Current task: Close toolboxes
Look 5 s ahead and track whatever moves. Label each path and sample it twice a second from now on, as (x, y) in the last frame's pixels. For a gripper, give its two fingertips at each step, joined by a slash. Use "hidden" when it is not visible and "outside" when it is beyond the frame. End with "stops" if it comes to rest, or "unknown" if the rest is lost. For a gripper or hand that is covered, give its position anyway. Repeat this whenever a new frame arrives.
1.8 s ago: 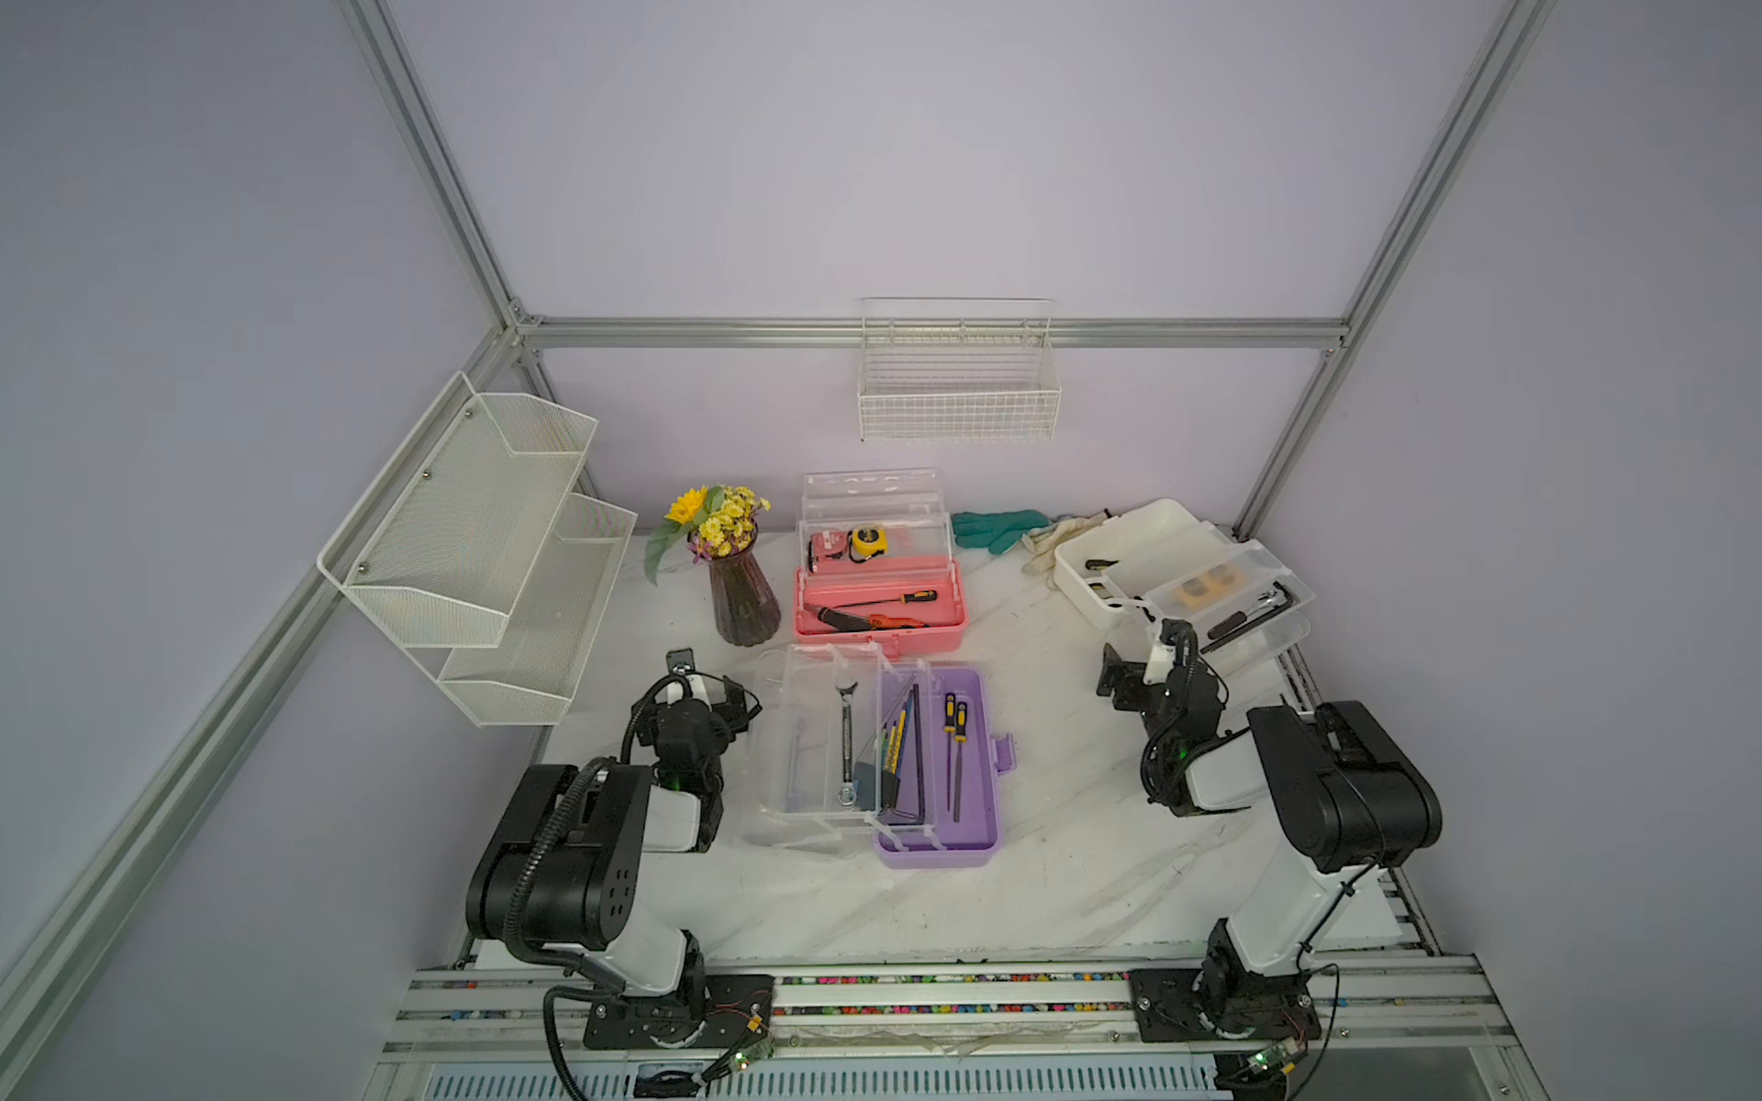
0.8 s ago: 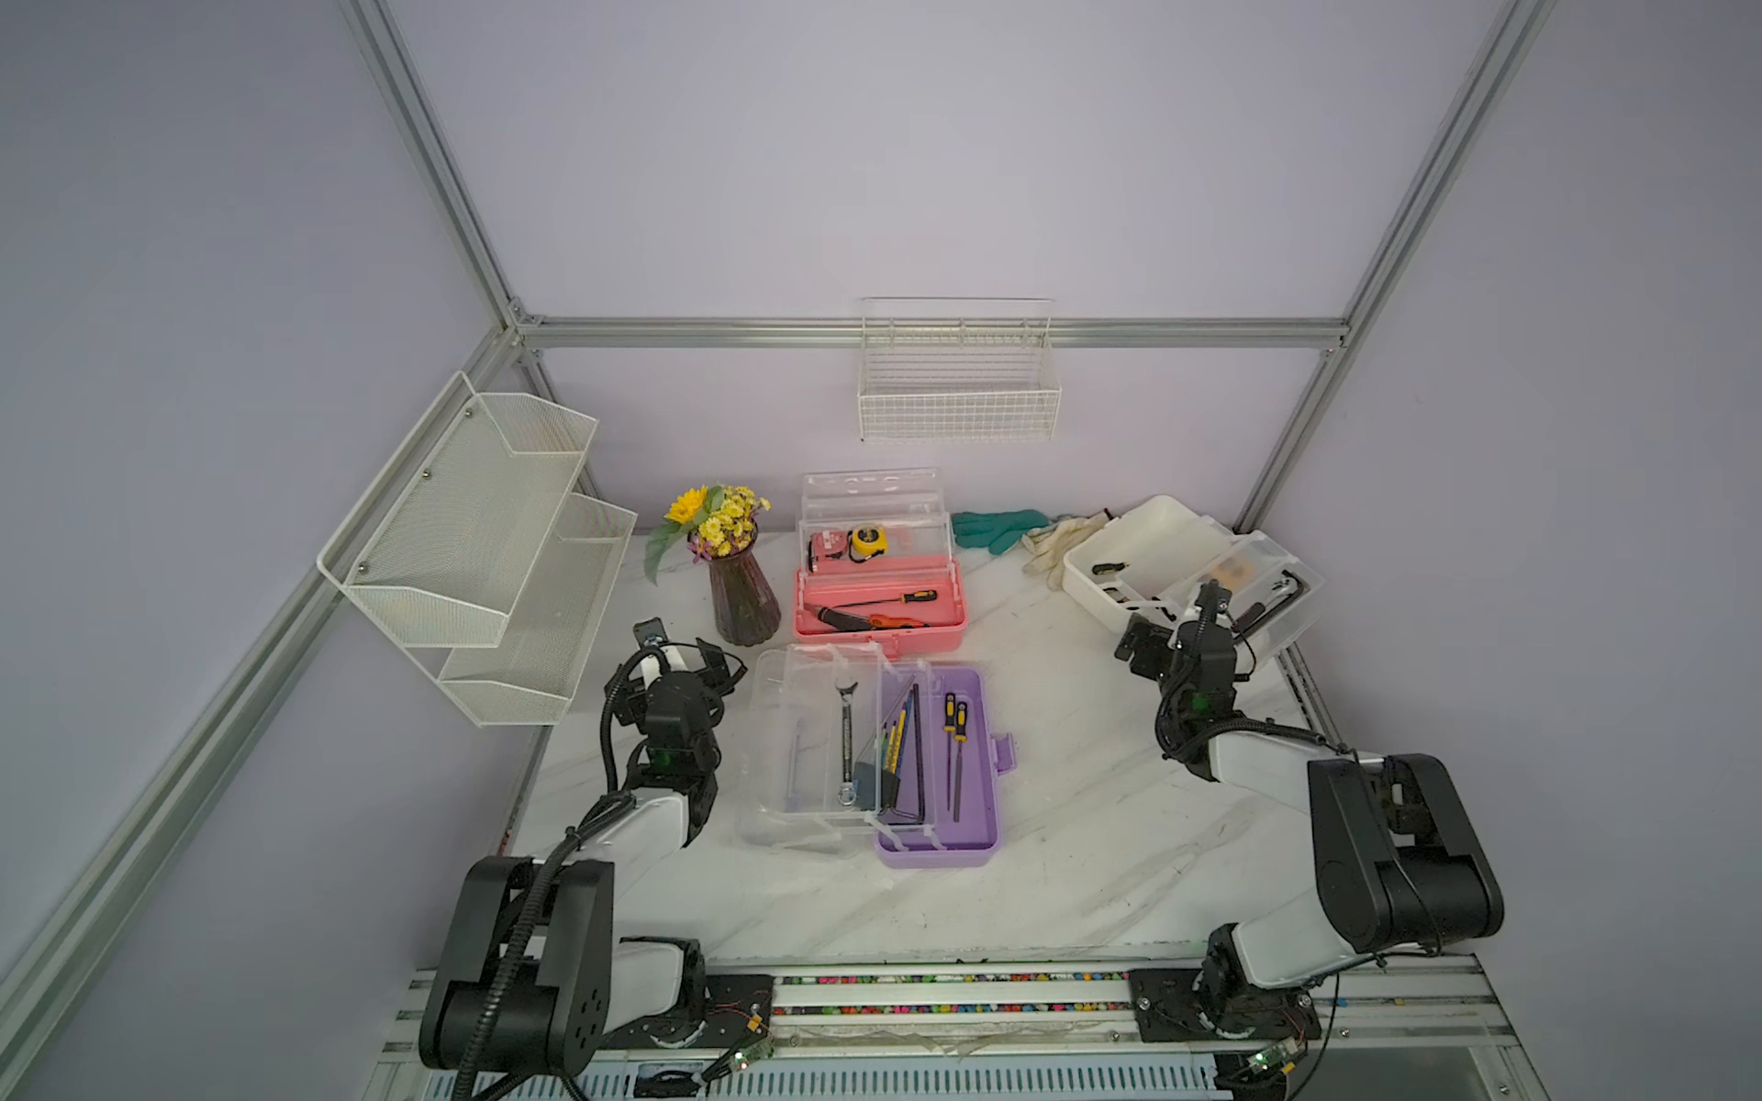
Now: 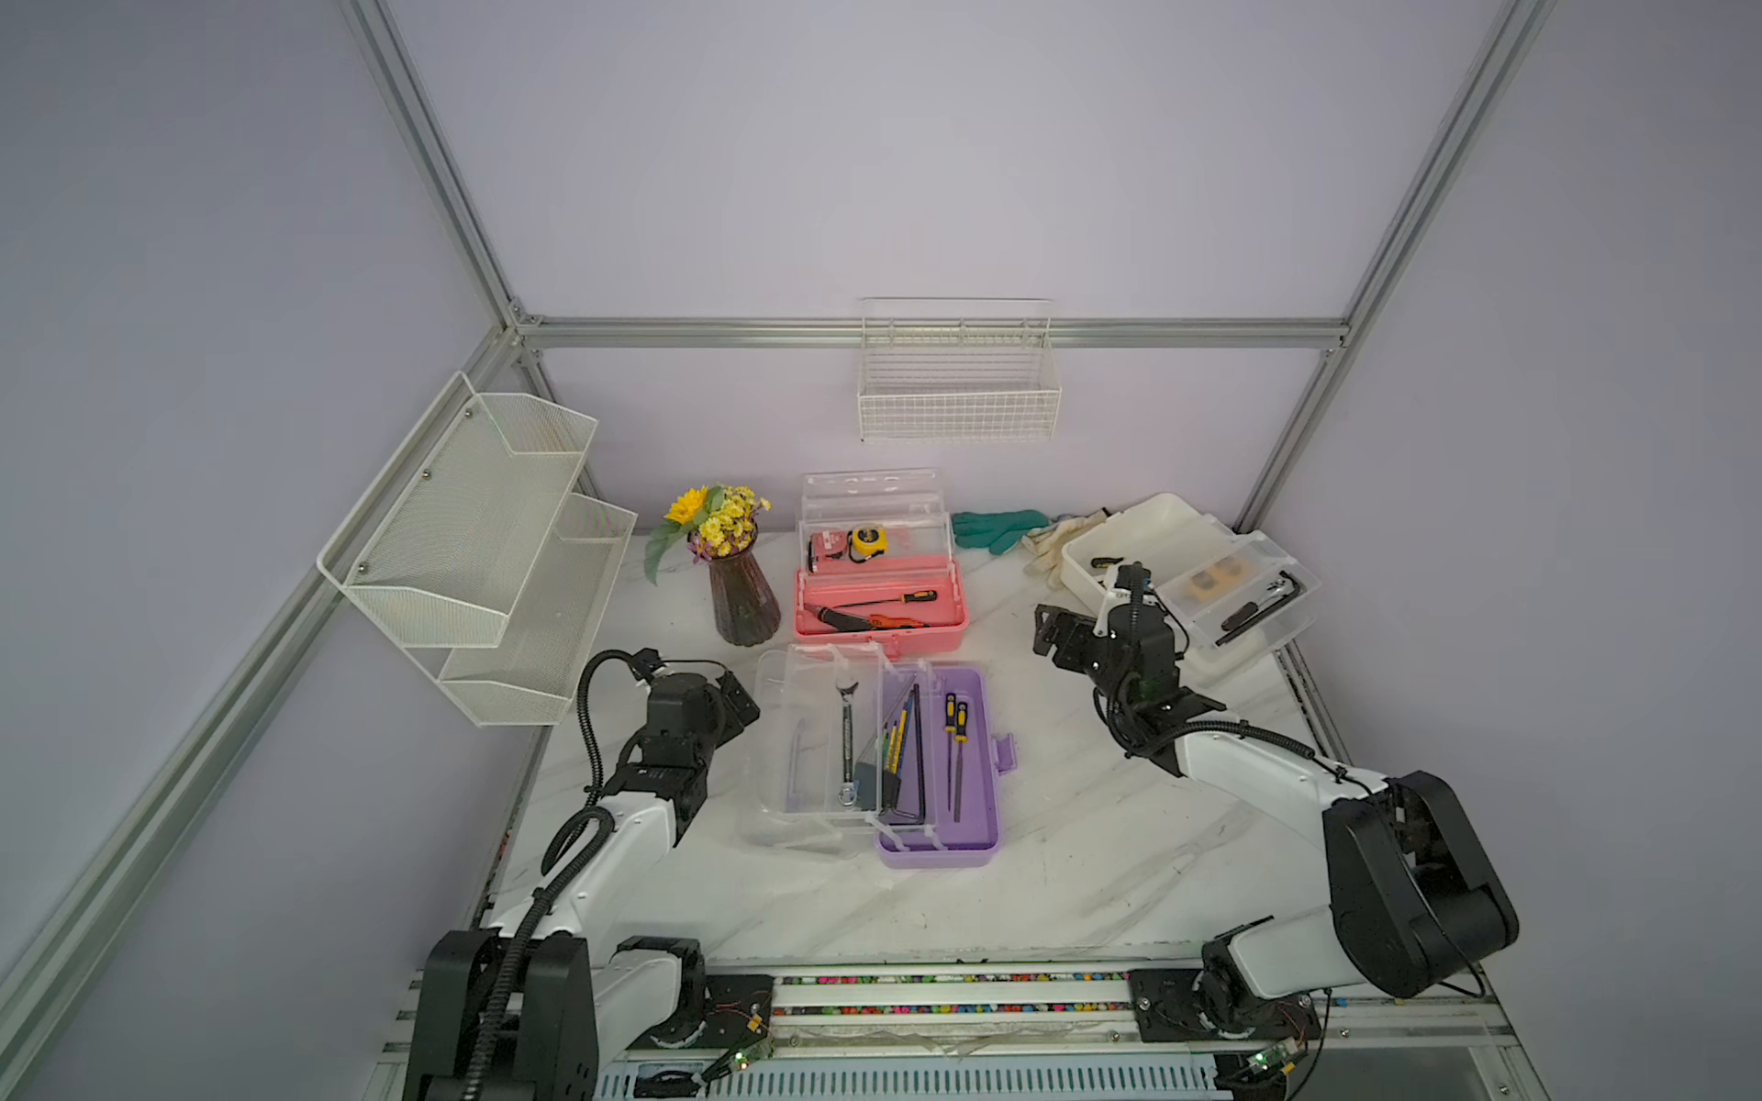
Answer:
robot's left gripper: (678, 723)/(738, 686) (708, 739)/(753, 691) (703, 768)/(735, 729) (747, 813)/(769, 782) (782, 842)/(804, 824) (786, 846)/(797, 838) (772, 820)/(776, 818) (760, 745)/(769, 744) (784, 691)/(795, 691) (750, 727)/(771, 720) (717, 787)/(731, 774)
robot's right gripper: (1040, 607)/(1095, 623) (1005, 644)/(1051, 652) (995, 650)/(1030, 654) (991, 651)/(1024, 656) (991, 650)/(1024, 655) (991, 650)/(1023, 656) (995, 658)/(1028, 664) (1008, 696)/(1032, 702) stops

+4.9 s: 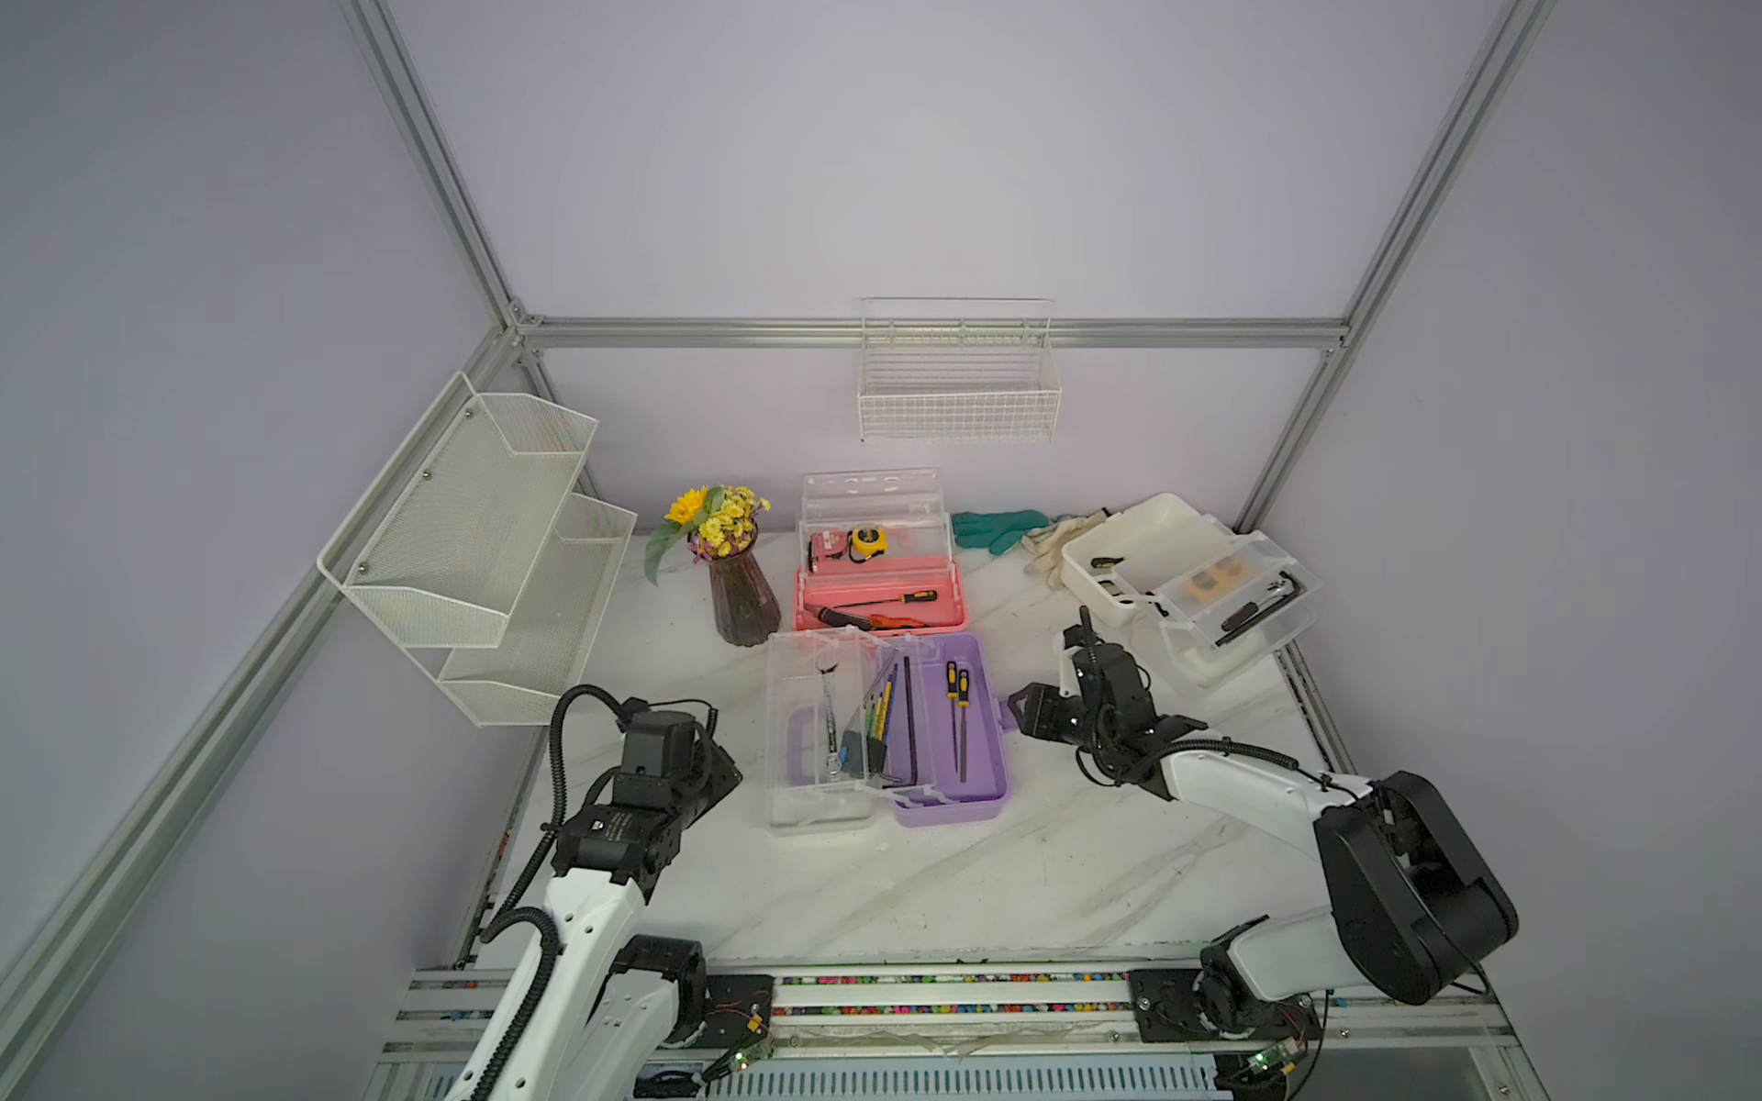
purple toolbox with clear lid: (886, 729) (886, 729) (886, 729) (892, 727) (907, 719) (924, 713) (933, 710) (942, 705) (945, 713) (939, 729) (939, 735)
robot's left gripper: (708, 772)/(723, 758) (748, 808)/(760, 797) (760, 802)/(770, 794) (767, 794)/(771, 793) (775, 770)/(778, 770) (789, 739)/(792, 740) (837, 693)/(840, 695) (899, 690)/(902, 692) (971, 718)/(975, 722) (1018, 759)/(1037, 773) (986, 699)/(1036, 722)

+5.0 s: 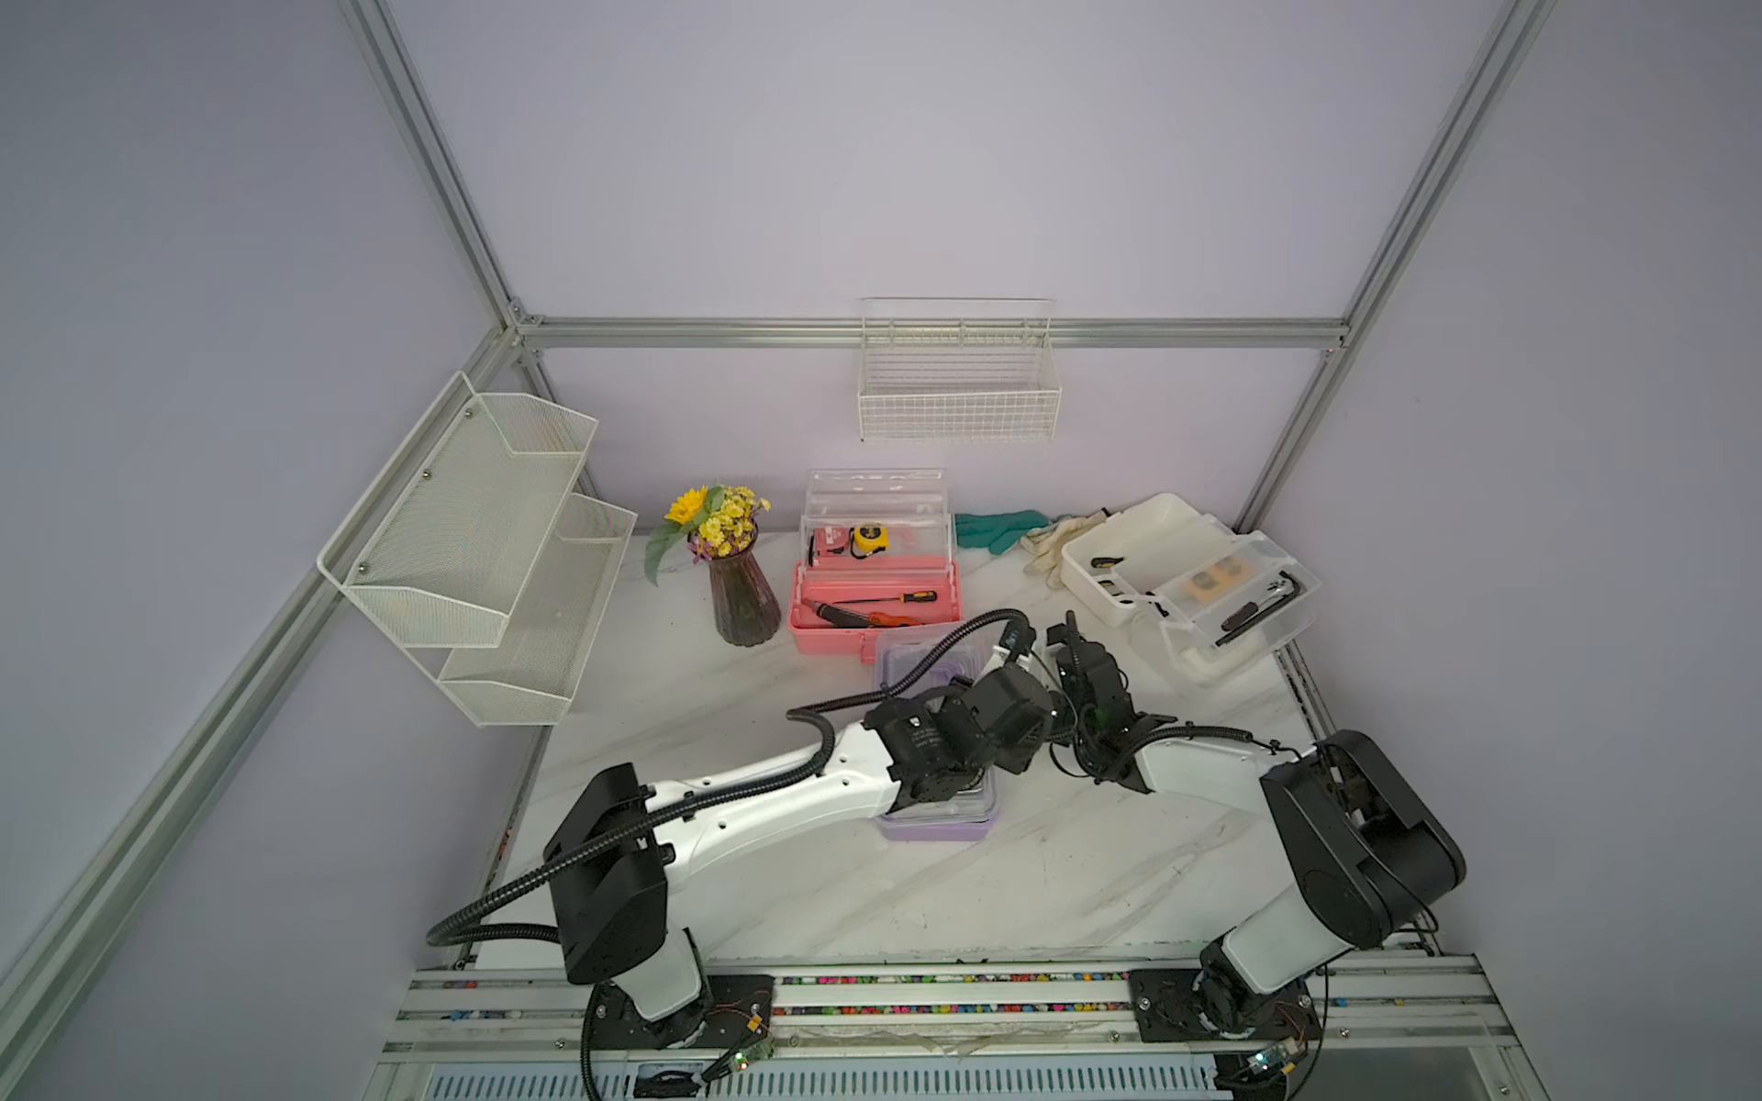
purple toolbox with clear lid: (939, 735) (936, 738) (936, 740) (936, 740) (932, 740) (919, 740) (910, 730) (902, 733) stops
robot's left gripper: (981, 691)/(1032, 712) (901, 652)/(959, 662) (898, 662)/(954, 669) (867, 680)/(930, 674) (877, 684)/(937, 678) (869, 683)/(928, 675) (879, 655)/(937, 651) (877, 651)/(934, 651) (874, 649)/(933, 643) (872, 656)/(929, 649) (874, 666)/(926, 660)
robot's right gripper: (982, 693)/(1004, 701) (992, 678)/(1016, 686) (1005, 685)/(1029, 692) (1011, 709)/(1033, 715) (999, 719)/(1018, 725) (984, 723)/(1002, 729) (975, 743)/(992, 748) (962, 752)/(982, 752) (959, 752)/(982, 737) (953, 768)/(974, 743) (944, 768)/(965, 742)

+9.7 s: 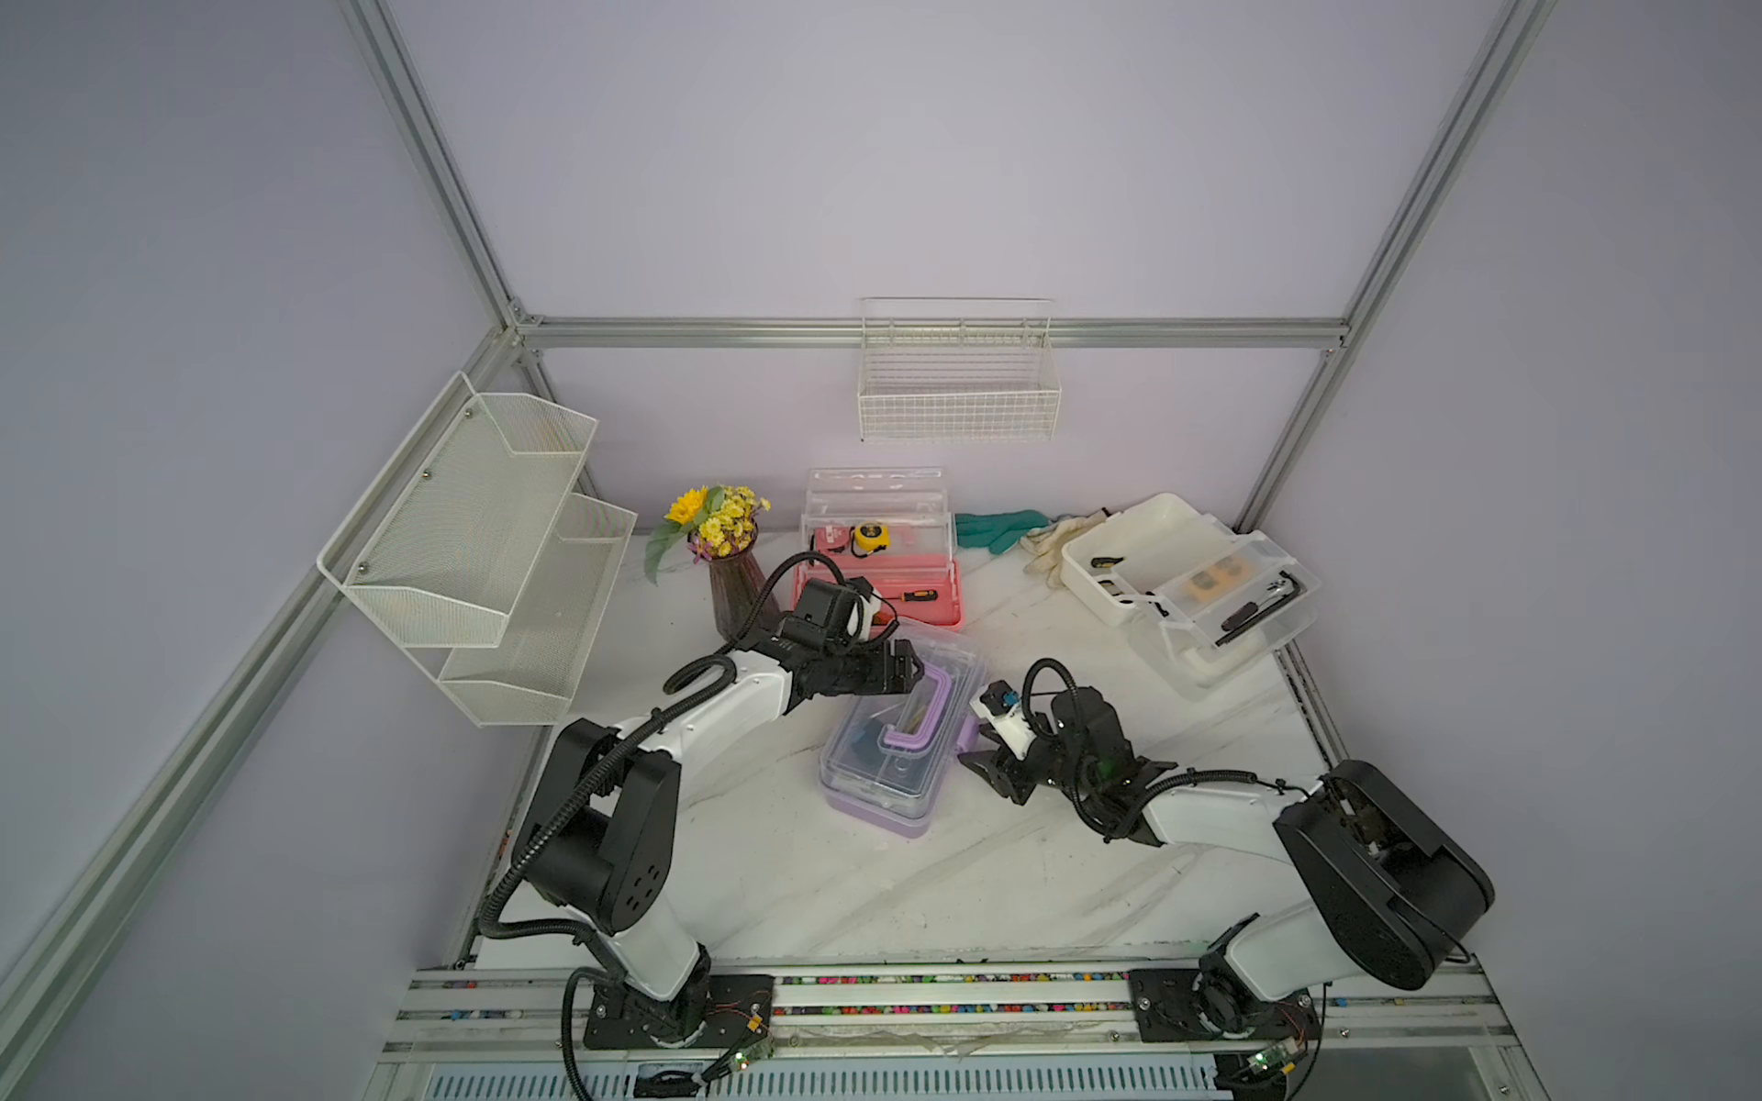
robot's right gripper: (962, 756)/(979, 732) (957, 753)/(974, 728) (953, 755)/(969, 730) (950, 758)/(971, 726) (951, 746)/(974, 712) (949, 714)/(971, 701) (964, 741)/(981, 742) (950, 735)/(963, 739) stops

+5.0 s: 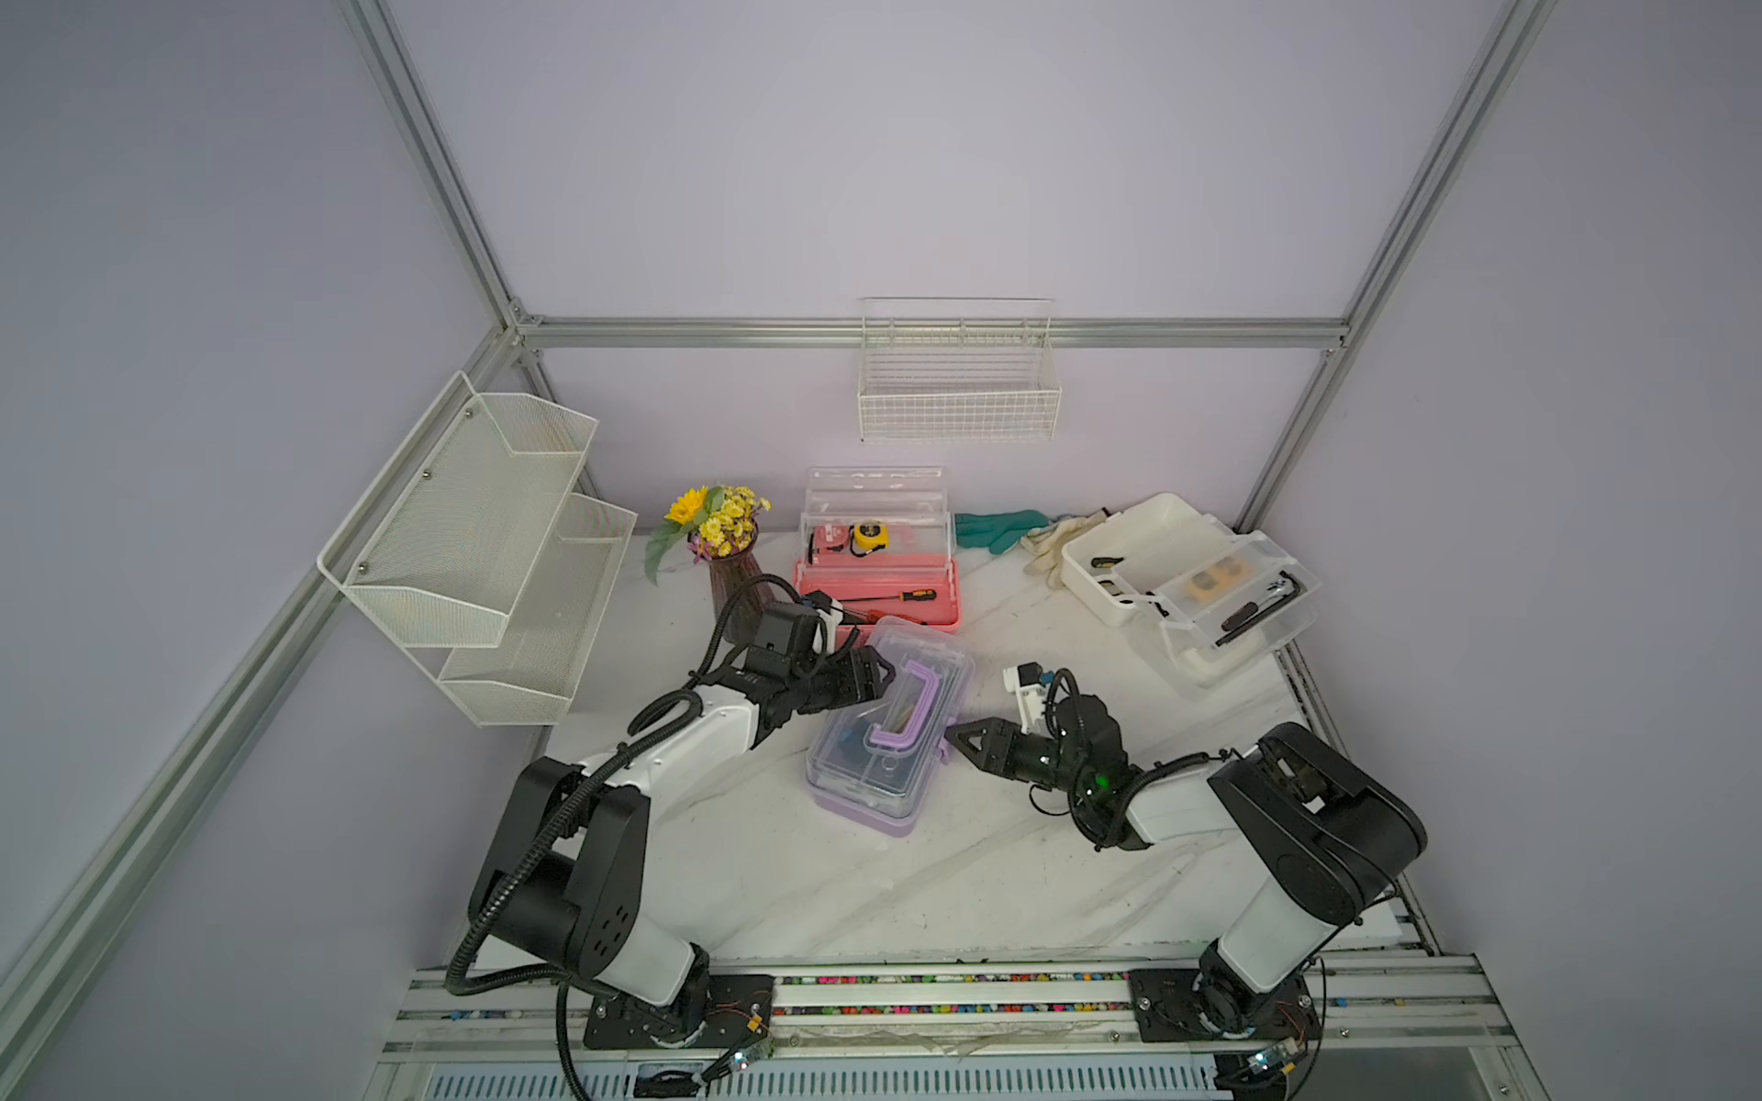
purple toolbox with clear lid: (889, 727) (889, 727) (889, 727) (895, 729) (949, 722) (1003, 715) (1034, 704) stops
robot's left gripper: (853, 687)/(896, 675) (854, 685)/(899, 673) (838, 706)/(896, 694) (835, 735)/(886, 722) (903, 722)/(945, 711) (962, 686)/(1001, 675) (986, 656)/(1023, 644) (973, 647)/(1019, 631) (889, 638)/(936, 621) (779, 655)/(828, 627) (779, 661)/(827, 632)
robot's right gripper: (945, 735)/(957, 739) (942, 736)/(954, 741) (953, 698)/(975, 701) (949, 704)/(972, 708) (980, 700)/(1007, 707) (1039, 675)/(1063, 683) (1059, 637)/(1082, 646) (1048, 606)/(1075, 612) (947, 576)/(974, 576) (876, 619)/(901, 616) (855, 619)/(888, 613)

